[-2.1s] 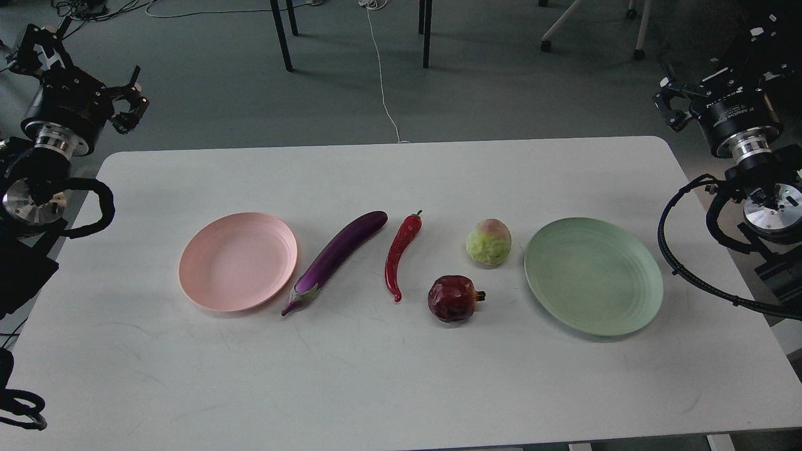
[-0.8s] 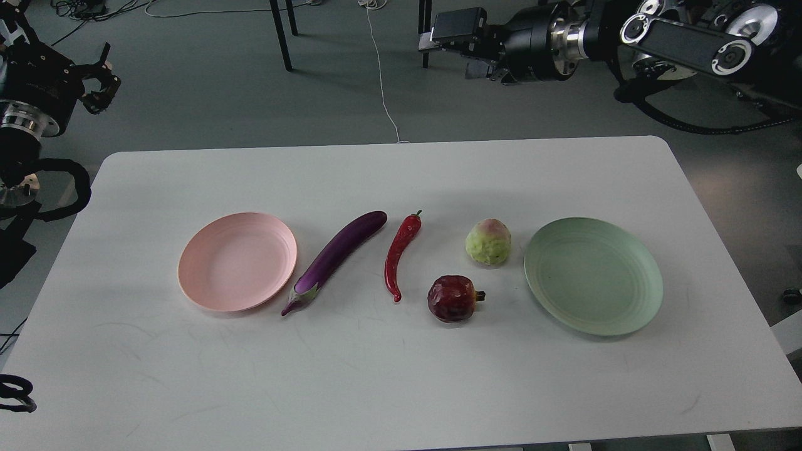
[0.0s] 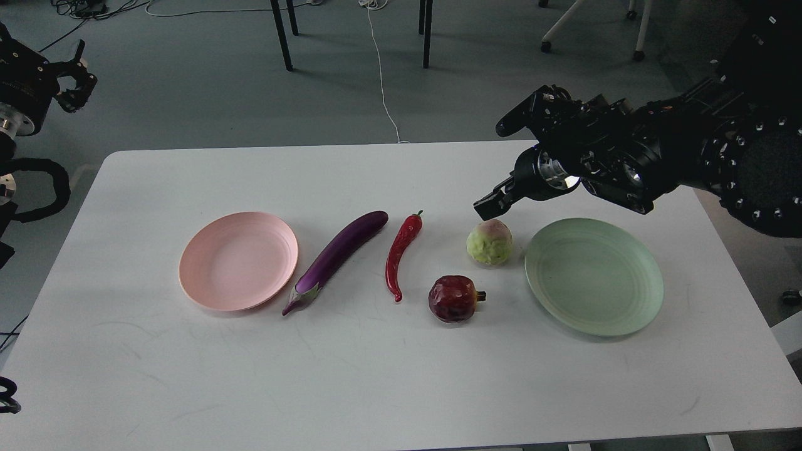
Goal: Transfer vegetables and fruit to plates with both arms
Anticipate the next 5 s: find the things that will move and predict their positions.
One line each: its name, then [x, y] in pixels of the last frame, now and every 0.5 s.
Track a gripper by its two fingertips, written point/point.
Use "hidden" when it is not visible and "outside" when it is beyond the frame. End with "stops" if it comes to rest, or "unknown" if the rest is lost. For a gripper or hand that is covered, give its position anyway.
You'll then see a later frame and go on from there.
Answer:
green-pink round fruit: [489, 243] [489, 243] [491, 243] [494, 239] [507, 227] [608, 229] [619, 259] stops
robot's left gripper: outside/[78, 39] outside/[71, 51] outside/[67, 45] outside/[65, 44] outside/[61, 43] outside/[61, 43] outside/[62, 43] outside/[58, 43] outside/[54, 43] outside/[49, 46] outside/[43, 50]
robot's right gripper: [480, 210]/[514, 183] [471, 235]/[504, 211] [479, 240]/[511, 217] [480, 251]/[504, 234] [495, 221]/[519, 205] [595, 236]/[622, 221] [602, 266]/[639, 246] [597, 235]/[637, 214] [475, 243]/[508, 213] [432, 287]/[461, 252] [443, 299]/[471, 265]

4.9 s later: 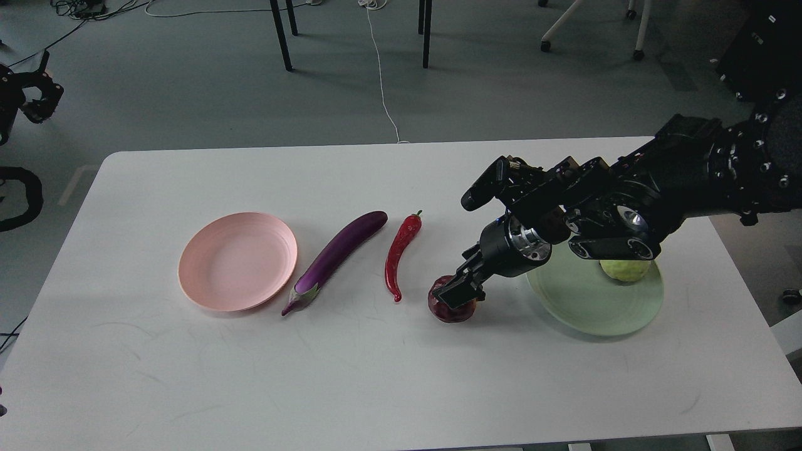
dark red pomegranate: [454, 298] [454, 298] [453, 295] [458, 276] [530, 238] [574, 259] [572, 264] stops
robot's left gripper: outside/[43, 50] outside/[48, 50] outside/[47, 51] outside/[43, 50] outside/[43, 49] outside/[42, 50] outside/[42, 49] outside/[109, 43] [273, 9]/[279, 66] [384, 149]/[349, 142] [371, 259]/[345, 222]
robot's right gripper: [441, 299]/[469, 265] [446, 302]/[474, 270] [446, 304]/[469, 278] [441, 280]/[457, 261] [529, 244]/[546, 225] [567, 270]/[588, 242] [561, 252]/[591, 221] [524, 69]/[557, 77] outside outside/[753, 11] [789, 72]/[714, 122]

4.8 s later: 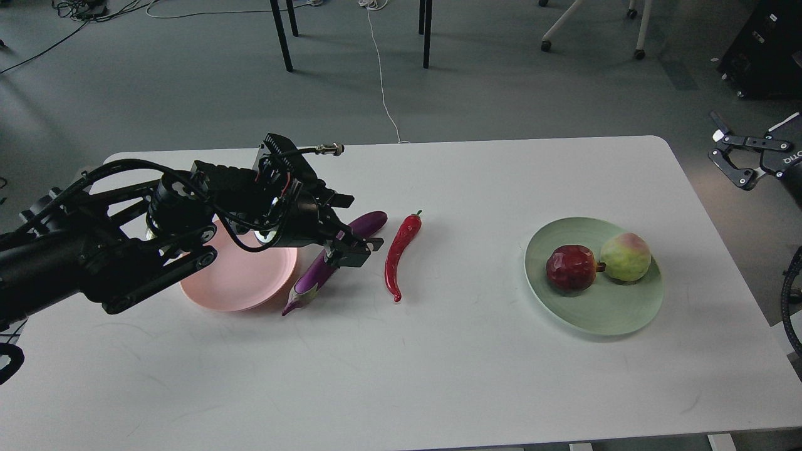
purple eggplant: [335, 257] [335, 257] [335, 257] [335, 257] [335, 256] [313, 234] [271, 235] [234, 257] [227, 262] stops
robot's left gripper: [378, 247]/[349, 210] [370, 264]/[345, 230] [350, 268]/[327, 236] [350, 272]/[331, 245] [339, 261]/[333, 253] [365, 247]/[360, 241] [261, 236]/[256, 230] [244, 260]/[228, 245] [248, 268]/[225, 245] [373, 224]/[352, 196] [425, 236]/[403, 210]
robot's right gripper: [795, 57]/[718, 109] [784, 84]/[711, 134] [775, 96]/[705, 145] [775, 97]/[705, 146] [775, 97]/[704, 146] [787, 93]/[715, 144] [797, 90]/[725, 142] [800, 86]/[726, 138] outside/[728, 136] outside/[754, 157] outside/[766, 164]

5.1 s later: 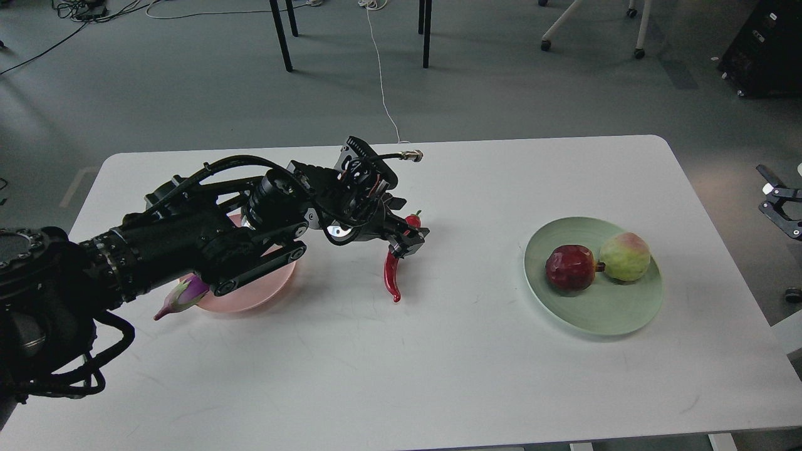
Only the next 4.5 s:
red chili pepper: [400, 252] [400, 252] [396, 245] [390, 233] [384, 221] [291, 238] [250, 255] [253, 270] stops
robot's left gripper: [422, 240]/[400, 215] [401, 262]/[382, 237] [401, 266]/[385, 244] [393, 266]/[387, 257] [380, 233]/[376, 227] [270, 251]/[266, 244] [243, 271]/[235, 259] [250, 281]/[224, 248] [303, 127]/[266, 134] outside/[259, 40]
robot's right gripper: outside/[766, 163] outside/[765, 163] outside/[763, 161] outside/[763, 160] outside/[765, 157] outside/[769, 151] outside/[771, 150] outside/[779, 135] outside outside/[754, 34]

